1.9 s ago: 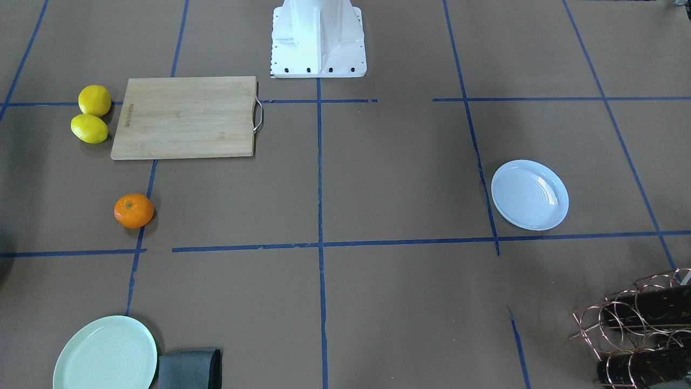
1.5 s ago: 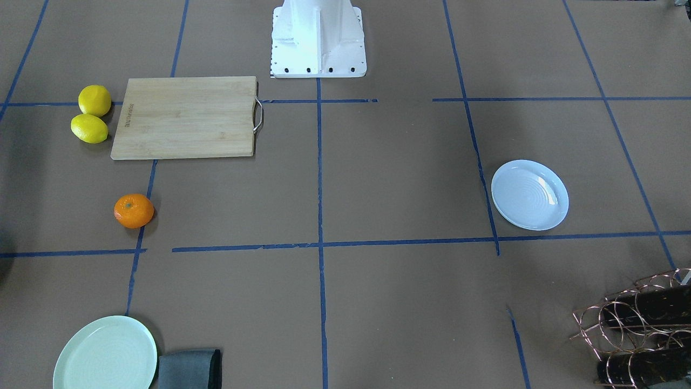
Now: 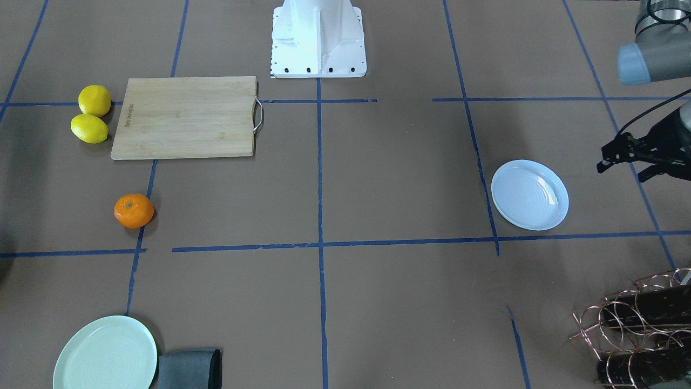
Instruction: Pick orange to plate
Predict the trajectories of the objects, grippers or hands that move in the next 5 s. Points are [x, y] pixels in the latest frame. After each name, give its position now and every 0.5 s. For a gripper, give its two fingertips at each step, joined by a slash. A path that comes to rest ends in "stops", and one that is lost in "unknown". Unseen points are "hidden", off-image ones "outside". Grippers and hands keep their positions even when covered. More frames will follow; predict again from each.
pale blue plate: [530, 194] [530, 194] [530, 195] [531, 195] [531, 195] [491, 190] [426, 181] [361, 172] [323, 181] [318, 181] [313, 181]
robot's left gripper: [639, 179]/[601, 170] [596, 187]/[561, 181] [581, 190]/[548, 185] [578, 194]/[547, 189] [565, 194]/[552, 192] [551, 191]/[547, 190] [508, 183]/[506, 183] [404, 172]/[403, 172] [360, 179]/[359, 179] [352, 179]/[351, 179] [351, 176]/[344, 174]
robot's right gripper: outside outside outside outside outside outside outside outside outside [30, 173]/outside [90, 179]/[47, 187]

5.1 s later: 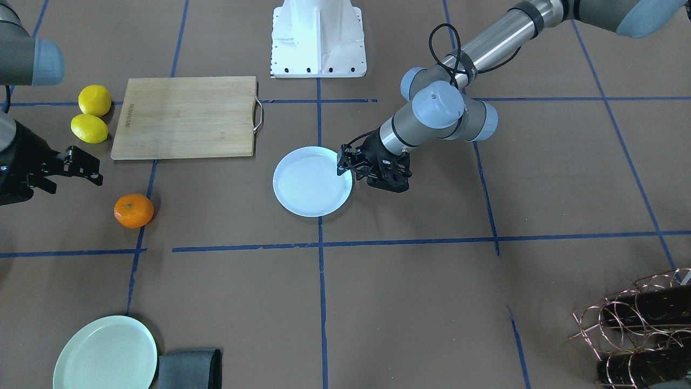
orange: [134, 211] [134, 211] [134, 211] [137, 210] [142, 210] [150, 209] [237, 184] [290, 172] [306, 171] stops
robot's left gripper: [353, 177]/[341, 173] [365, 176]/[334, 167] [365, 177]/[334, 167] [368, 169]/[336, 157] [409, 150]/[378, 136] [496, 138]/[467, 124] [601, 129]/[568, 113] [650, 124]/[612, 108] [656, 124]/[617, 108] [656, 124]/[618, 109] [660, 133]/[620, 117]
robot's right gripper: [101, 183]/[58, 190] [138, 196]/[96, 199] [149, 207]/[108, 209] [153, 211]/[113, 213] [156, 213]/[118, 215] [171, 211]/[139, 214] [262, 189]/[231, 190] [317, 175]/[288, 175] [324, 178]/[295, 177] [328, 176]/[292, 176] [256, 164]/[214, 164]

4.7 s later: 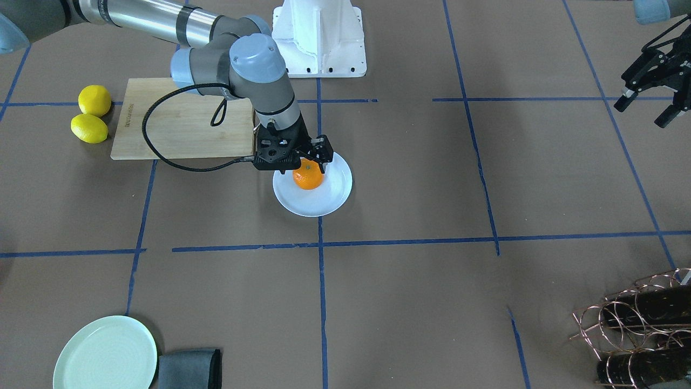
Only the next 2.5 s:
robot's left gripper: [657, 126]/[619, 111] [668, 139]/[626, 123] outside/[687, 130] outside outside outside
robot's right gripper: [322, 174]/[285, 174] [190, 162]/[145, 163] outside outside stops

